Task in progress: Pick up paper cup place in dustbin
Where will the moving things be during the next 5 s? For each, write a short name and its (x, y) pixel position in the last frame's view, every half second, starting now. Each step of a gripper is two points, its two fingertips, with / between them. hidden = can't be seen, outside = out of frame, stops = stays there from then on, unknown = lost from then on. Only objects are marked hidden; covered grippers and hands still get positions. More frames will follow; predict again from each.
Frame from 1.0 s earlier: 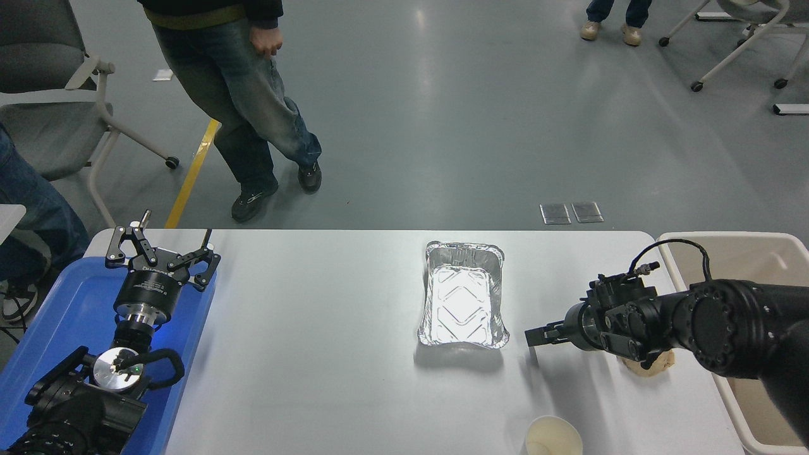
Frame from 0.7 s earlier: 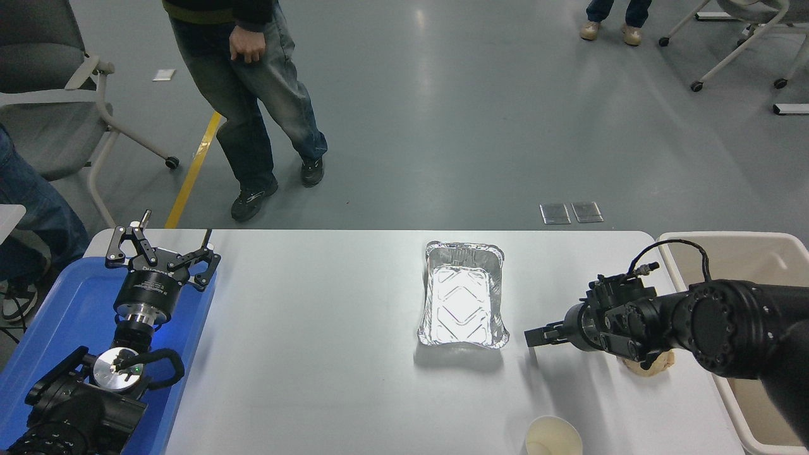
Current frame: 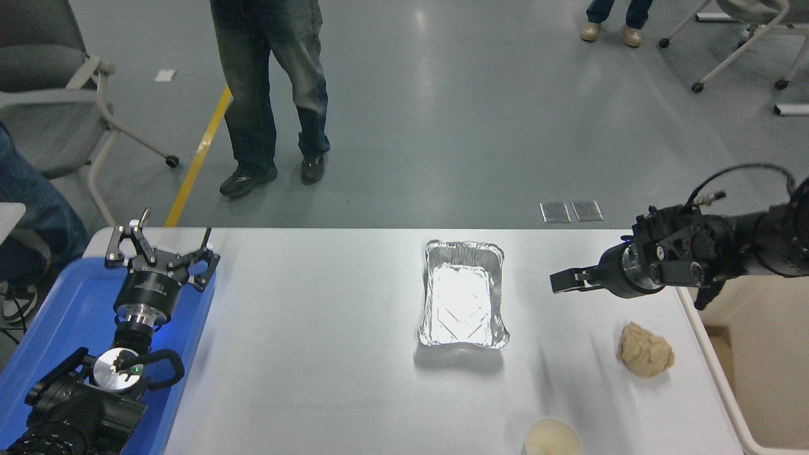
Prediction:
white paper cup: (551, 439) (551, 439) (551, 439) (551, 439) (551, 439) (551, 439) (551, 439) (554, 440) (564, 440) (586, 416) (626, 309)
robot's right gripper: (555, 292)/(602, 288) (595, 262)/(651, 264) (576, 258)/(639, 254) (583, 302)/(646, 301) (586, 396)/(642, 395) (586, 431)/(638, 429) (574, 443)/(626, 444) outside outside (604, 425)/(604, 425) (650, 308)/(650, 308)

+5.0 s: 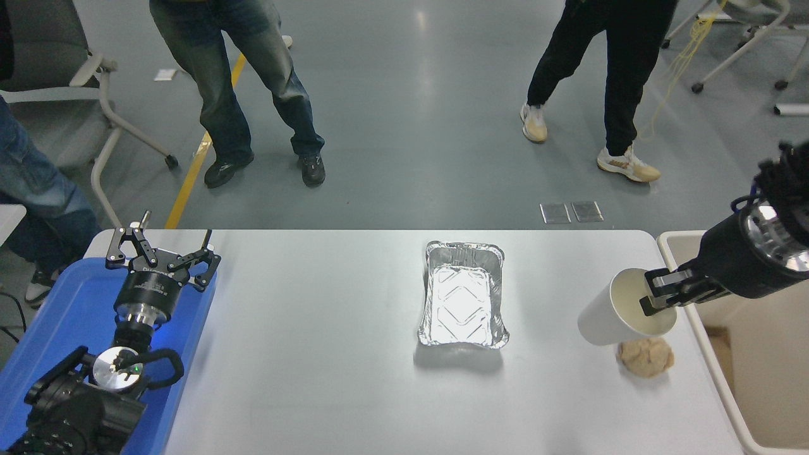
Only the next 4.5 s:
white paper cup: (627, 307) (647, 263) (709, 205) (765, 186) (802, 250) (805, 310) (805, 327) hidden hidden hidden
robot's right gripper: (651, 306)/(651, 306) (673, 260)/(673, 260) (719, 215)/(719, 215) (797, 190)/(797, 190) outside outside outside outside (722, 193)/(768, 225) (556, 203)/(609, 211)

